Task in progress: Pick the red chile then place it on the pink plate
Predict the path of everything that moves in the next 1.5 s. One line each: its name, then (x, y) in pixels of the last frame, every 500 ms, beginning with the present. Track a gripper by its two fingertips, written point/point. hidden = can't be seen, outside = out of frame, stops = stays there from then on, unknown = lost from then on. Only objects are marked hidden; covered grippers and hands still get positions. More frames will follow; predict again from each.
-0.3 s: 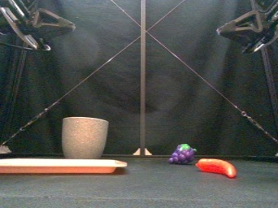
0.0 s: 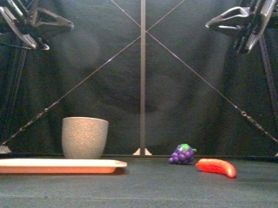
right gripper: (206, 24)/(208, 26) (220, 78)/(223, 89) (209, 121)/(221, 140) (205, 149)/(219, 161)

